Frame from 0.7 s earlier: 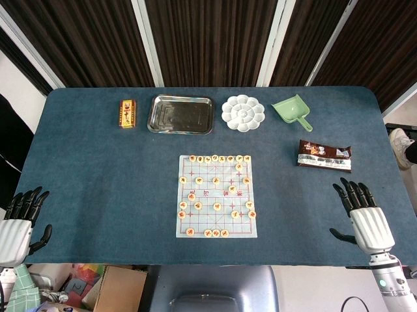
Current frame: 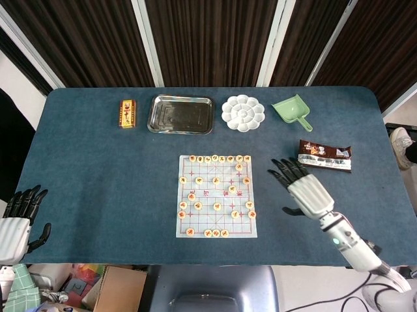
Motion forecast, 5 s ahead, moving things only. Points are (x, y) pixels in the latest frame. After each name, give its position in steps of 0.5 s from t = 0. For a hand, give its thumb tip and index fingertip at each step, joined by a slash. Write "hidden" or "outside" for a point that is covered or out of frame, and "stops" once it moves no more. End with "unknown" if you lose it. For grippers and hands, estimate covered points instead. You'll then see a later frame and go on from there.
round wooden Chinese chess piece: (192, 196) (192, 196) (192, 196) (192, 196) (192, 196) hidden hidden (195, 194) (213, 194) (220, 196) (217, 198)
left robot hand: (49, 224)/(48, 190) (44, 223)/(41, 189) (40, 222)/(35, 189) (37, 223)/(31, 189) (35, 223)/(30, 189) (34, 223)/(28, 189) (33, 223)/(27, 189) (33, 223)/(27, 189) (38, 224)/(32, 190) stops
right robot hand: (283, 209)/(268, 171) (241, 202)/(229, 177) (205, 198)/(194, 182) (198, 200)/(185, 187) (195, 201)/(183, 189) (193, 202)/(182, 190) (193, 202)/(181, 190) (196, 199)/(184, 187) (214, 199)/(203, 186) (221, 201)/(210, 188) (218, 202)/(208, 189)

